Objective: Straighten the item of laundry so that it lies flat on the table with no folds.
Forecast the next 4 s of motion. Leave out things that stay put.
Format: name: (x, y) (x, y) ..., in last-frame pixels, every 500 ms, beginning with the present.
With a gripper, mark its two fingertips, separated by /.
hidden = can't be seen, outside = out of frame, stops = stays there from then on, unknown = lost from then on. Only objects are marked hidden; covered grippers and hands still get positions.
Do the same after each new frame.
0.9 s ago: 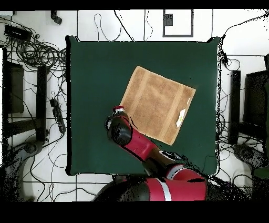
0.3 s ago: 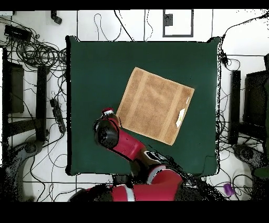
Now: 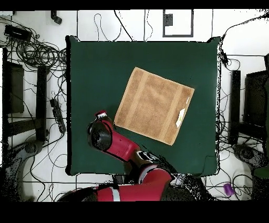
gripper: (105, 111)/(108, 118) (109, 113)/(112, 120) (114, 116)/(116, 124) (109, 122)/(112, 129) (105, 121)/(108, 129) (101, 133)/(105, 141) (102, 143)/(107, 152) (114, 137)/(119, 146) (126, 133)/(131, 143)

